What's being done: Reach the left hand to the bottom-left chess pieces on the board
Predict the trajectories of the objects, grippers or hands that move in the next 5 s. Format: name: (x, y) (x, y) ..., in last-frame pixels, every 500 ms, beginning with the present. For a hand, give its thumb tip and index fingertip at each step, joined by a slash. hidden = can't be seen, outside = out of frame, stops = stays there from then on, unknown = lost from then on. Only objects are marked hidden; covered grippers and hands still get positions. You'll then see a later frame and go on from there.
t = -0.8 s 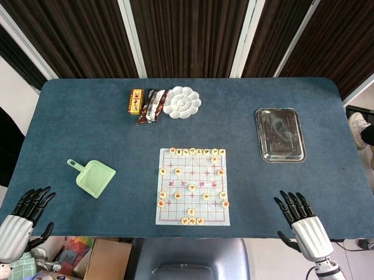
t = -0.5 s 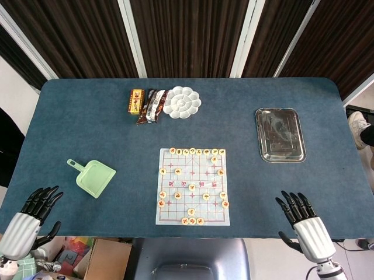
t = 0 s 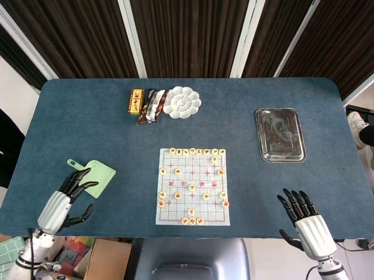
round wooden chess piece with red character: (161, 204) (161, 204) (161, 204) (161, 204) (161, 204) (161, 204) (161, 204) (161, 204) (162, 205) (163, 208) (167, 217)
left robot hand: (92, 205)/(98, 183) (117, 213)/(122, 194) (135, 212)/(140, 195) (145, 210)/(149, 193) (152, 210)/(155, 195) (155, 211)/(157, 198) (157, 209)/(159, 197) (160, 209)/(161, 199) (161, 210)/(162, 200) (162, 213)/(163, 204) (166, 222)/(168, 213)
right robot hand: (280, 230)/(278, 195) (280, 233)/(278, 198) (281, 235)/(279, 200) (283, 236)/(280, 200) (284, 236)/(282, 200) (285, 236)/(284, 200) (286, 236)/(285, 199) (287, 235)/(288, 199) (288, 235)/(288, 199) (287, 236)/(287, 200) (286, 237)/(286, 200)

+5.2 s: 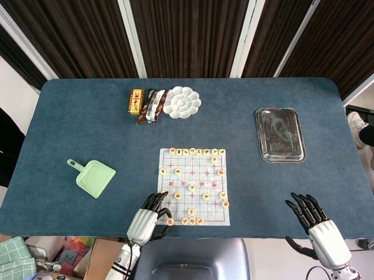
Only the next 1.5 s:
round wooden chess piece with red character: (170, 222) (174, 222) (177, 221) (177, 218)
left robot hand: (168, 226)/(171, 217) (173, 227)/(175, 218) (175, 227)/(178, 215) (175, 226)/(179, 206)
right robot hand: (286, 237)/(286, 201) (289, 237)/(289, 201) (291, 237)/(292, 200) (292, 237)/(293, 199)

